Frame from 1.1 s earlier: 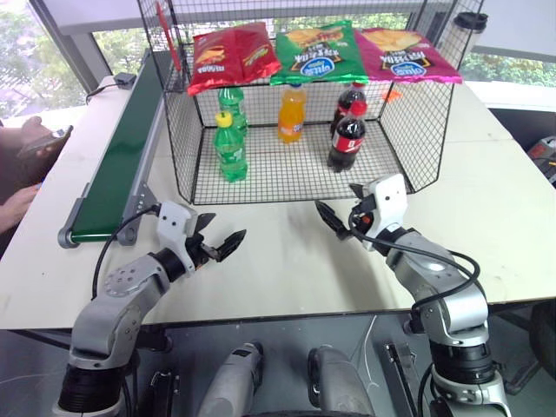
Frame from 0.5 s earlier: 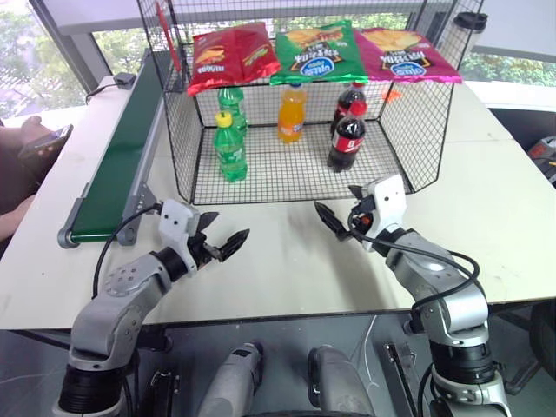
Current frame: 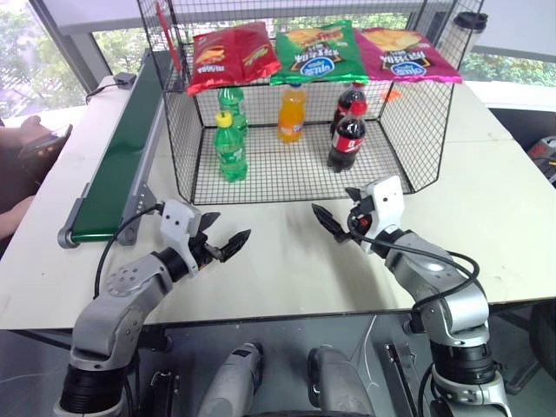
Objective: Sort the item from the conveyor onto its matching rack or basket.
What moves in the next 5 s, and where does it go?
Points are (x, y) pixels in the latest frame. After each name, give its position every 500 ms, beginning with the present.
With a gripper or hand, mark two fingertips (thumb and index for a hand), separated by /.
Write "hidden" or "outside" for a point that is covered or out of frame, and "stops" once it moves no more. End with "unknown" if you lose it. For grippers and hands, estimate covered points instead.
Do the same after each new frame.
orange soda bottle with blue cap: hidden hidden (144, 43) (137, 58) (127, 78) (113, 103) (98, 132) (81, 165) (100, 188) (170, 199) (241, 209)
left gripper: (221, 213)/(251, 229) (221, 212)/(251, 229) (221, 211)/(252, 228) (217, 207)/(248, 223) (176, 194)/(212, 203) (101, 187)/(140, 189) (81, 197)/(122, 197) (77, 197)/(119, 197) (103, 201)/(140, 203) (170, 205)/(200, 220) (236, 210)/(261, 238)
right gripper: (345, 188)/(312, 203) (337, 197)/(308, 216) (329, 209)/(304, 232) (328, 210)/(303, 235) (321, 206)/(298, 234) (305, 196)/(284, 230) (299, 197)/(280, 232) (299, 200)/(280, 235) (298, 199)/(279, 234) (297, 196)/(277, 231) (296, 193)/(276, 228)
human hand on the left: (33, 196)/(36, 200) (76, 124)/(82, 132) (131, 34)/(138, 47) (141, 23)/(150, 41) outside outside outside outside outside outside outside

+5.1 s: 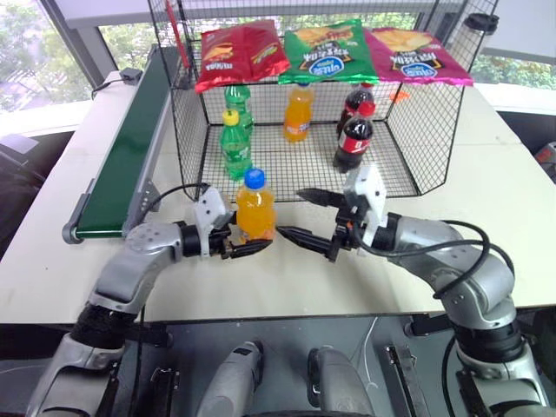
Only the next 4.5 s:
orange soda bottle with blue cap: (255, 211) (278, 210) (287, 205) (289, 204) (291, 206) (293, 186) (293, 144) (295, 149) stops
left gripper: (249, 211)/(273, 242) (269, 212)/(293, 241) (279, 210)/(303, 238) (278, 209)/(301, 237) (268, 209)/(286, 240) (250, 204)/(271, 233) (225, 192)/(257, 212) (225, 193)/(258, 213) (226, 193)/(259, 213) (224, 204)/(256, 224)
right gripper: (295, 192)/(275, 228) (290, 178)/(265, 211) (292, 177)/(267, 208) (295, 179)/(272, 204) (297, 180)/(274, 204) (300, 160)/(276, 182) (302, 121)/(276, 137) (306, 120)/(277, 136) (314, 115)/(282, 132) (320, 157)/(291, 179)

